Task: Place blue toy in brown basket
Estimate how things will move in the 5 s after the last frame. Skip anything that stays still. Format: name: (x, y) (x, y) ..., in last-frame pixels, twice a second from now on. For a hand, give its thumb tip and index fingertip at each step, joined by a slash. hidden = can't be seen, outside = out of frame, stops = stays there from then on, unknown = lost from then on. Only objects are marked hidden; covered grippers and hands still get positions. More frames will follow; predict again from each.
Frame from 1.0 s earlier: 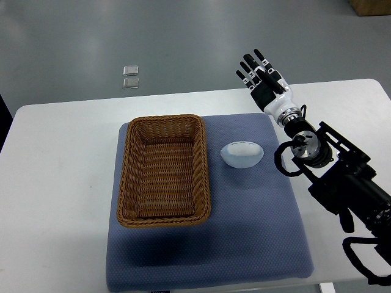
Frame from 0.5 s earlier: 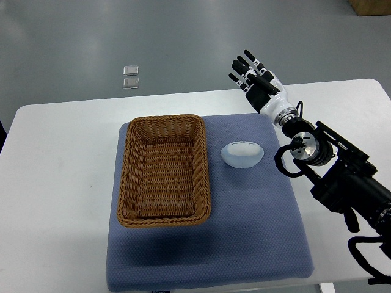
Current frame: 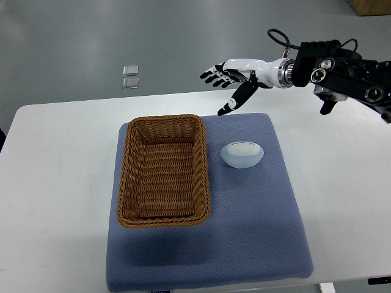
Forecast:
pale blue oval plush toy: (242, 154) (242, 154) (242, 154) (242, 154) (245, 155) (232, 136) (189, 138) (171, 149) (170, 155) (173, 162) (171, 164)
black and white robot hand: (220, 114)/(202, 77) (246, 142)/(214, 117) (250, 154)/(221, 129) (253, 166)/(225, 141) (251, 165)/(231, 145) (233, 142)/(218, 124) (190, 143)/(173, 125) (172, 155)/(157, 136) (171, 163)/(157, 141) (175, 171)/(157, 147) (168, 168)/(147, 140)

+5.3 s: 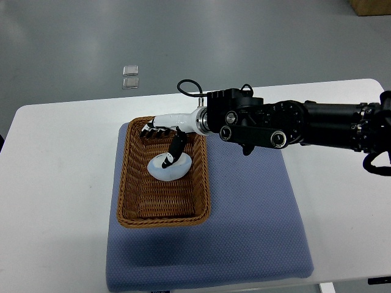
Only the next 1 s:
black and white robot hand: (164, 166)/(142, 136) (143, 123)/(129, 85) (224, 43)/(235, 21)

